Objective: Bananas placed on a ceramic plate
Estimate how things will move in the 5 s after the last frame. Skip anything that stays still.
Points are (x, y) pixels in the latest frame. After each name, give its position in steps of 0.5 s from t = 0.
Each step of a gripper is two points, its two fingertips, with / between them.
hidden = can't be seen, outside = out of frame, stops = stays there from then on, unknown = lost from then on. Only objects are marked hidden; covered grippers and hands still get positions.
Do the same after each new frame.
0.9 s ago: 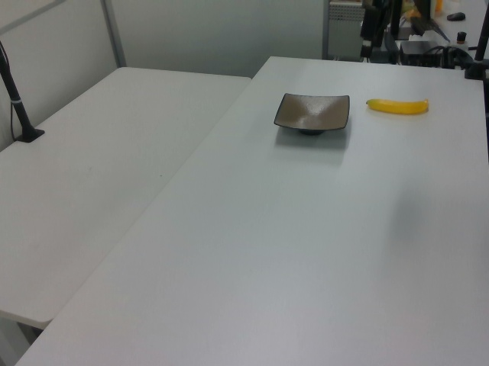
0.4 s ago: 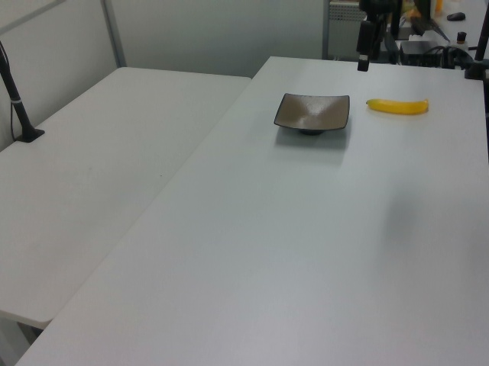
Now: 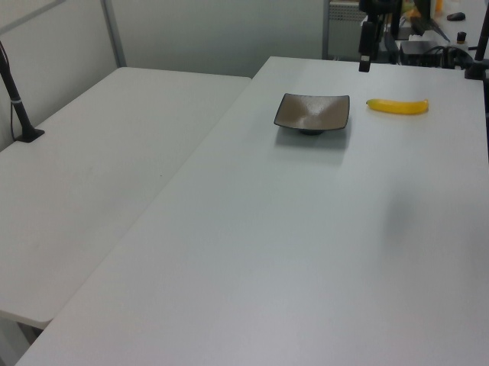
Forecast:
yellow banana: (398, 108) (398, 108) (398, 108) (398, 108) (398, 108) (398, 108) (398, 108) (398, 108) (397, 107) (391, 98) (377, 72)
gripper: (371, 60)/(364, 72) (373, 49)/(379, 61) (386, 36)/(387, 48) (391, 47)/(389, 59) (394, 66)/(391, 79) (390, 85)/(388, 98) (390, 99)/(388, 111) (390, 103)/(389, 112) (391, 105)/(390, 111) (385, 97)/(384, 103) (371, 71)/(370, 76)

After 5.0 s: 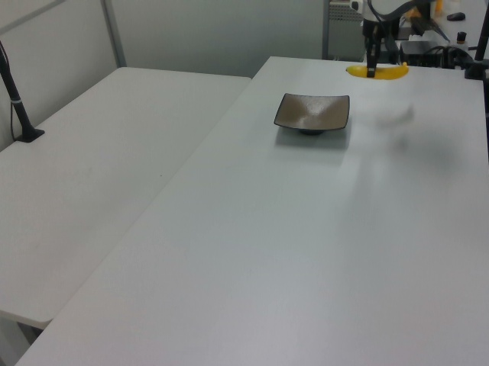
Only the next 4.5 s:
yellow banana: (377, 72) (351, 61) (327, 84) (315, 102) (311, 108) (309, 109) (309, 109) (308, 118) stops
gripper: (371, 71)/(370, 77) (345, 58)/(343, 63) (320, 80)/(316, 85) (306, 98)/(302, 103) (303, 104)/(299, 108) (302, 104)/(297, 109) (302, 104)/(297, 109) (307, 97)/(296, 111) (314, 73)/(302, 87) (367, 32)/(359, 44)

